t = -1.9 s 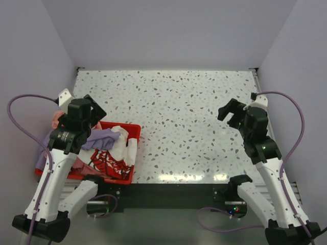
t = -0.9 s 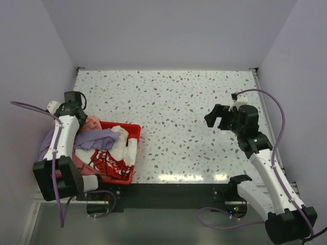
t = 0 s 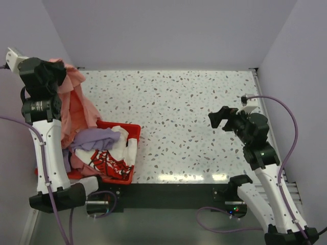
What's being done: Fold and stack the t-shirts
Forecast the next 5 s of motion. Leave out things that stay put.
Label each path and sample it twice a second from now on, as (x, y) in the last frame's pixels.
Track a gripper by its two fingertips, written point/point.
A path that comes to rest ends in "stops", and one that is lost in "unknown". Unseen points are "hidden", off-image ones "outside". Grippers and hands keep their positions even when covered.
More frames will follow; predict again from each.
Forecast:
salmon pink t-shirt: (76, 105) (142, 50) (187, 116) (189, 117) (189, 117) (189, 117) (189, 117) (189, 117) (193, 115) (198, 98) (199, 96)
robot's left gripper: (61, 64)/(62, 63) (147, 25)/(147, 25) (140, 91)/(155, 87) (137, 114)/(154, 110) (151, 128)/(159, 126) (153, 126)/(155, 126) (153, 126)/(153, 126) (153, 125)/(153, 125) (154, 111)/(155, 111) (152, 74)/(152, 74) (140, 64)/(140, 64)
robot's right gripper: (209, 114)/(226, 114) (216, 112)/(234, 115) (225, 115)/(243, 123) (221, 127)/(238, 135) (218, 134)/(235, 141) (216, 135)/(233, 142) (215, 140)/(228, 145) (215, 143)/(220, 145) (219, 126)/(219, 126) (247, 82)/(247, 82) (273, 72)/(274, 72)

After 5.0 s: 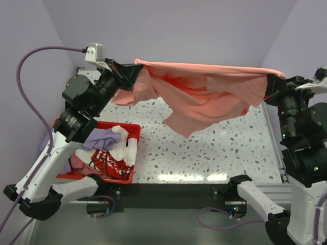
salmon pink t-shirt: (198, 94) (208, 122) (211, 129) (211, 124) (211, 124) (211, 123) (211, 122) (211, 122) (209, 118) (206, 114) (203, 112)
robot's left gripper: (140, 64)/(141, 64) (159, 84)/(159, 84) (141, 103)/(141, 103) (142, 99)/(142, 99) (142, 102)/(142, 102) (140, 105)/(140, 105) (140, 106)/(140, 106) (140, 107)/(140, 107) (142, 103)/(142, 103) (144, 100)/(144, 100) (146, 92)/(146, 92)
robot's right gripper: (272, 72)/(273, 72) (252, 77)/(252, 77) (245, 97)/(245, 97) (231, 85)/(244, 88) (224, 102)/(242, 107) (201, 157)/(219, 158) (203, 170)/(216, 170) (208, 170)/(209, 170) (212, 149)/(213, 150) (217, 126)/(218, 126) (222, 113)/(223, 113)

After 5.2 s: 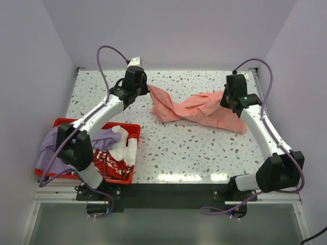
salmon pink t-shirt: (200, 108) (199, 86) (221, 86) (219, 101) (211, 115) (204, 117) (203, 116) stops
robot's left gripper: (146, 87)/(146, 87) (144, 61)/(144, 61) (122, 36)/(122, 36) (105, 43)/(105, 43) (148, 55)/(148, 55) (151, 82)/(152, 81) (155, 74)/(156, 73) (148, 72)/(161, 69) (147, 73)/(163, 71) (147, 114)/(163, 112) (149, 118)/(164, 115)
robot's right gripper: (226, 102)/(226, 102) (255, 66)/(256, 66) outside outside (290, 29)/(290, 29) (237, 65)/(237, 64) (238, 70)/(238, 70) (239, 71)/(254, 72) (230, 81)/(247, 85) (221, 109)/(237, 113) (221, 107)/(236, 111)

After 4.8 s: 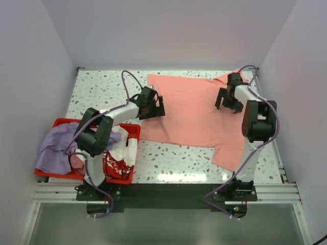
salmon pink t-shirt: (203, 115) (206, 113) (207, 112) stops
robot's left gripper: (149, 117)/(164, 115) (149, 120)/(165, 116) (147, 120)/(163, 117) (151, 141)/(168, 138) (148, 143)/(162, 138) (148, 139)/(156, 136) (152, 136)/(152, 136) (152, 133)/(152, 133) stops
robot's right gripper: (219, 108)/(235, 113) (225, 103)/(240, 108) (226, 104)/(241, 108) (227, 109)/(244, 117) (225, 109)/(240, 116) (224, 109)/(240, 116) (218, 113)/(234, 118) (224, 133)/(240, 141) (232, 154)/(242, 171) (233, 157)/(241, 172) (238, 163)/(238, 163)

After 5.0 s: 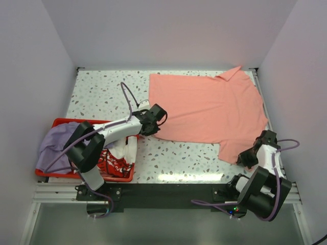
salmon pink t-shirt: (209, 112) (208, 112) (205, 113) (206, 111) (204, 106) (203, 102) (203, 100) stops
robot's left gripper: (152, 131)/(152, 131) (150, 133)/(150, 133) (149, 137)/(149, 137) (152, 131)/(152, 131) (149, 121)/(149, 121) (148, 114)/(148, 114) (147, 111)/(147, 111) (138, 110)/(151, 104) (143, 105)/(158, 99) (148, 112)/(163, 107) (146, 105)/(160, 99)
robot's right gripper: (238, 163)/(238, 163) (241, 154)/(241, 154) (242, 154)/(242, 154) (242, 142)/(242, 142) (241, 117)/(241, 117) (242, 102)/(242, 102) (237, 94)/(237, 94) (230, 88)/(235, 92) (225, 88)/(239, 96) (219, 101)/(232, 109) (213, 104)/(226, 111)

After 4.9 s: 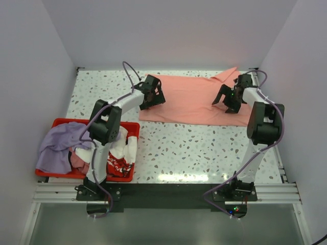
salmon pink t-shirt: (202, 100) (201, 98) (200, 97) (200, 97) (200, 97) (201, 108) (202, 118) (202, 122) stops
robot's left gripper: (147, 108)/(162, 103) (138, 103)/(153, 98) (135, 101)/(150, 95) (145, 101)/(161, 97) (160, 111)/(175, 108) (162, 118)/(177, 116) (161, 136)/(177, 135) (160, 134)/(177, 133) (146, 94)/(162, 88) (139, 97)/(148, 93) (144, 96)/(145, 96)
robot's right gripper: (213, 104)/(226, 112) (211, 101)/(223, 109) (201, 86)/(213, 93) (203, 86)/(216, 91) (214, 109)/(229, 112) (223, 119)/(238, 125) (229, 134)/(244, 143) (233, 124)/(249, 133) (234, 110)/(250, 119) (232, 109)/(247, 118) (232, 109)/(247, 118)

